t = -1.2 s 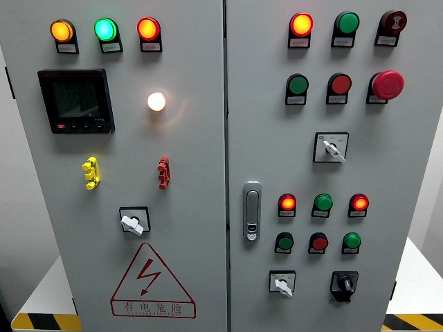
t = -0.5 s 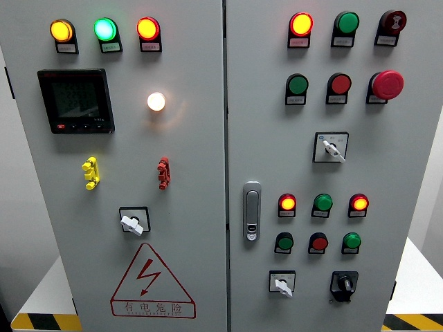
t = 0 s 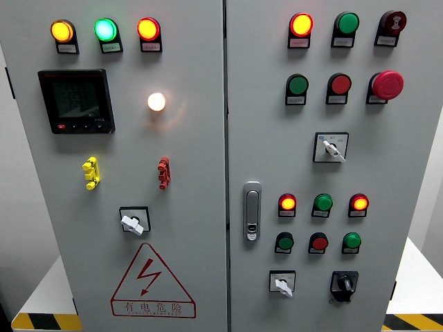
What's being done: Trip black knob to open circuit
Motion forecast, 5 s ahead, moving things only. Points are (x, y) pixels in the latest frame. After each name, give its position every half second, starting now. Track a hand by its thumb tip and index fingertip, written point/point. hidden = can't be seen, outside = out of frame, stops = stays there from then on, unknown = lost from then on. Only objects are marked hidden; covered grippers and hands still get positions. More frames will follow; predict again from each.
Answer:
right robot hand: outside outside outside outside outside outside (346, 331)/(348, 312) (348, 328)/(350, 309) (348, 321)/(351, 303) (347, 317)/(351, 300) (347, 315)/(352, 298)

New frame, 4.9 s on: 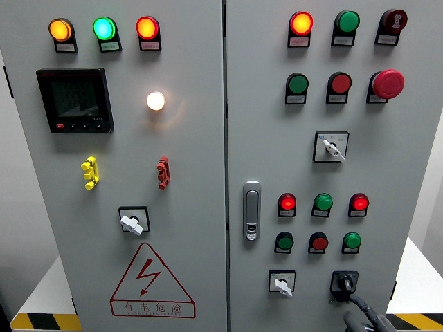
right robot hand: (347, 315)/(352, 298) (347, 315)/(352, 297) (343, 316)/(349, 297) (341, 315)/(348, 297) (338, 314)/(346, 296) (336, 315)/(344, 297) (340, 315)/(347, 297) (348, 316)/(352, 296) (358, 315)/(361, 294) (368, 315)/(374, 296) (369, 331)/(374, 317)

